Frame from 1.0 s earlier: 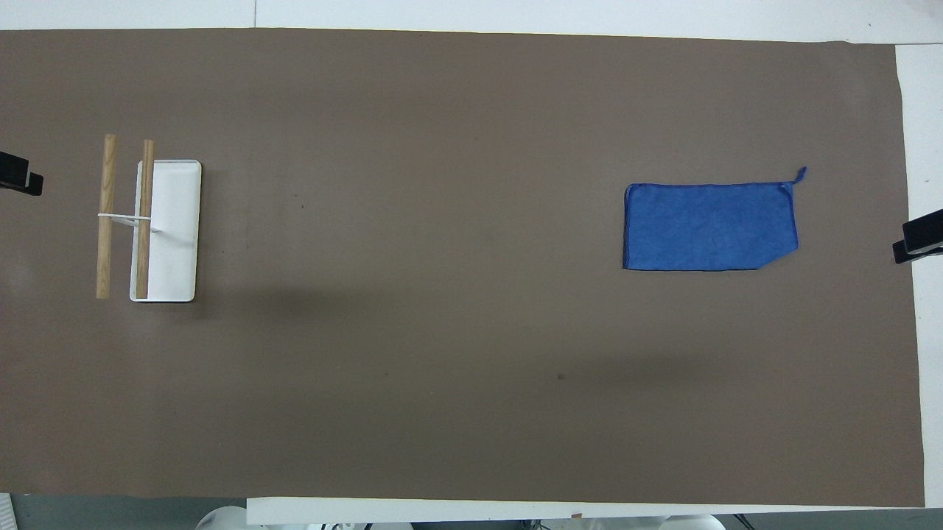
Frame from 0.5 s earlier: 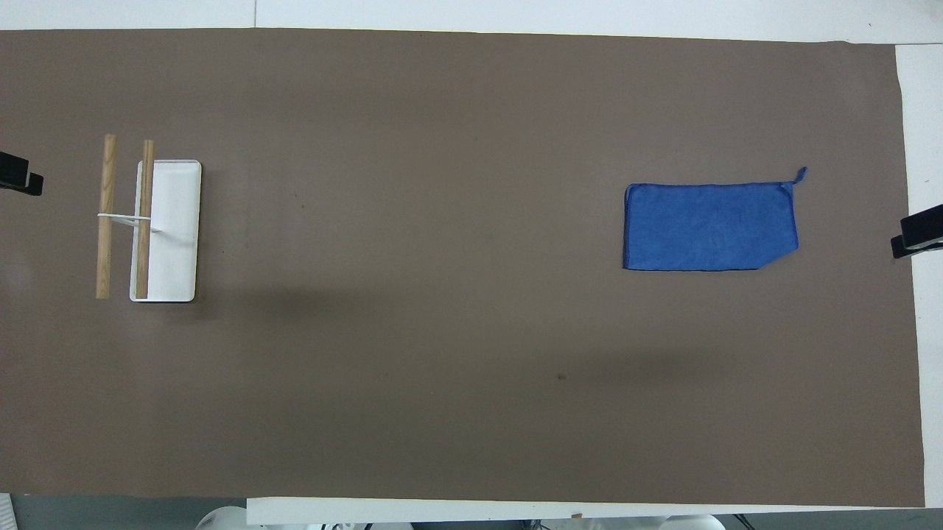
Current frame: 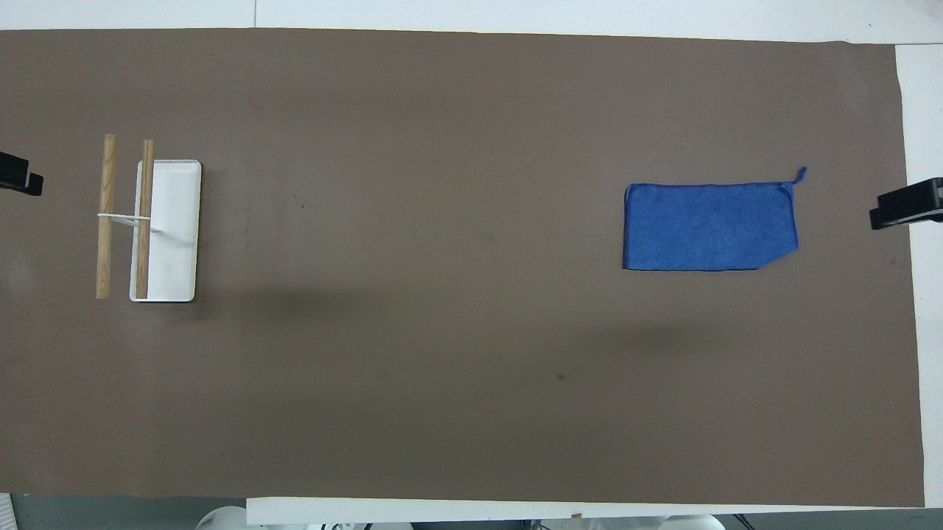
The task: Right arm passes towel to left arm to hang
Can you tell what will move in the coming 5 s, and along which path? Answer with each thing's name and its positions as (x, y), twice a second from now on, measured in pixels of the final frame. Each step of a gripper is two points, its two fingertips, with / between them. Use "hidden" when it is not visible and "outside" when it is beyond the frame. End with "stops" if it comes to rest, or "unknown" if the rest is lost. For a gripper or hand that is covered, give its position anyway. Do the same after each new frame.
blue towel: (712, 227) (712, 227) (712, 227) (712, 227) (709, 227) (694, 226) (637, 226) (466, 252) (362, 262) (337, 270) (326, 275)
robot's left gripper: (29, 182)/outside (29, 182)/outside (29, 182)/outside (29, 182)/outside (29, 182)/outside (29, 182)/outside (32, 185)/outside (91, 169)/(9, 168) (217, 142)/(163, 192) (254, 165)/(217, 226) (269, 193)/(232, 252)
robot's right gripper: outside/(874, 218) (791, 221)/(733, 226) (745, 232)/(698, 236) (733, 241)/(694, 245) (719, 238)/(695, 241) (704, 238)/(699, 239) (645, 214)/(639, 213) (473, 232)/(468, 228) (366, 242)/(363, 235) (349, 252)/(346, 246) (353, 255)/(350, 248)

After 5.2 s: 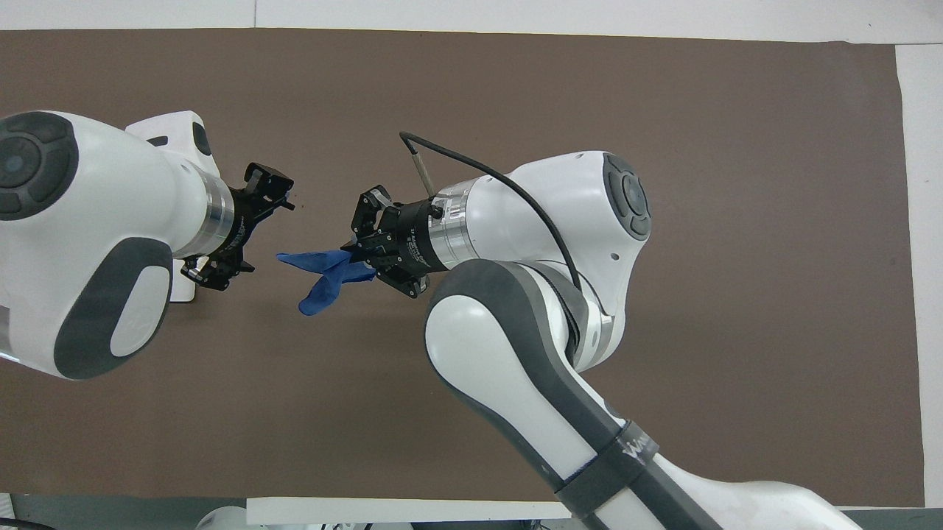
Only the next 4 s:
blue towel: (327, 275) (327, 275) (329, 275) (327, 273) (316, 261) (224, 227) (115, 199) (128, 200) (143, 202)
robot's left gripper: (281, 201)/(244, 259) (295, 226)/(273, 260) (285, 244)/(284, 245) (285, 243)/(284, 244) (283, 233)/(282, 234) (128, 154)/(127, 155) outside (9, 185)/(5, 188) outside
robot's right gripper: (354, 255)/(350, 249) (354, 255)/(350, 249) (354, 255)/(350, 249) (355, 258)/(349, 245) (435, 256)/(384, 221) (676, 181)/(609, 178) (932, 194)/(837, 197) outside/(874, 233) outside/(871, 246)

